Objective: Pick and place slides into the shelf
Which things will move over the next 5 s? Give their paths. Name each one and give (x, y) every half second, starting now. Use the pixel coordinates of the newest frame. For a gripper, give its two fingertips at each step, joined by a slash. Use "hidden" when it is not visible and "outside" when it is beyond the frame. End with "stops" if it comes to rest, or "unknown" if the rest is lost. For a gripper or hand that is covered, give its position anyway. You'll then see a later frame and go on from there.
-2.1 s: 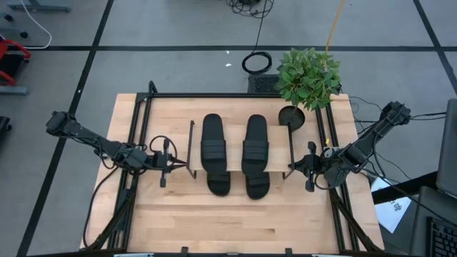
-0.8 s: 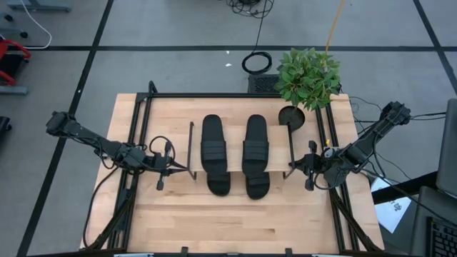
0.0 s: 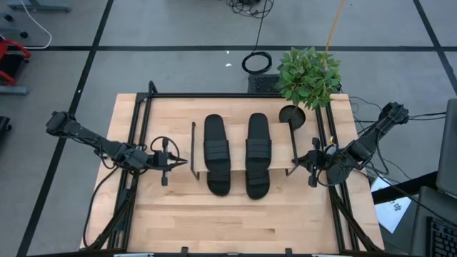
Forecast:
robot's right gripper: (293, 161)/(293, 161) (290, 170)/(290, 170) (290, 170)/(290, 170) (292, 162)/(292, 162) (292, 166)/(292, 166) (292, 164)/(292, 164) (291, 162)/(291, 162) (292, 160)/(292, 160) (293, 157)/(293, 157) (294, 151)/(294, 151) (296, 150)/(296, 150)

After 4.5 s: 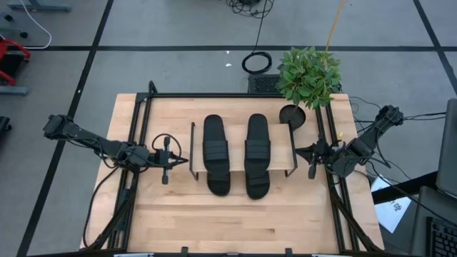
robot's left gripper: (189, 161)/(189, 161) (189, 159)/(189, 159) (188, 157)/(188, 157) (186, 150)/(187, 150) (183, 140)/(183, 140) (186, 149)/(186, 149) (184, 135)/(184, 135) (173, 136)/(173, 136) (172, 149)/(172, 149) (177, 148)/(177, 148) (178, 148)/(178, 148)
robot's right gripper: (294, 150)/(294, 150) (296, 149)/(296, 149) (299, 146)/(299, 146) (306, 144)/(306, 144) (302, 152)/(302, 152) (299, 158)/(299, 158) (296, 154)/(296, 154) (297, 153)/(297, 153) (293, 157)/(293, 157) stops

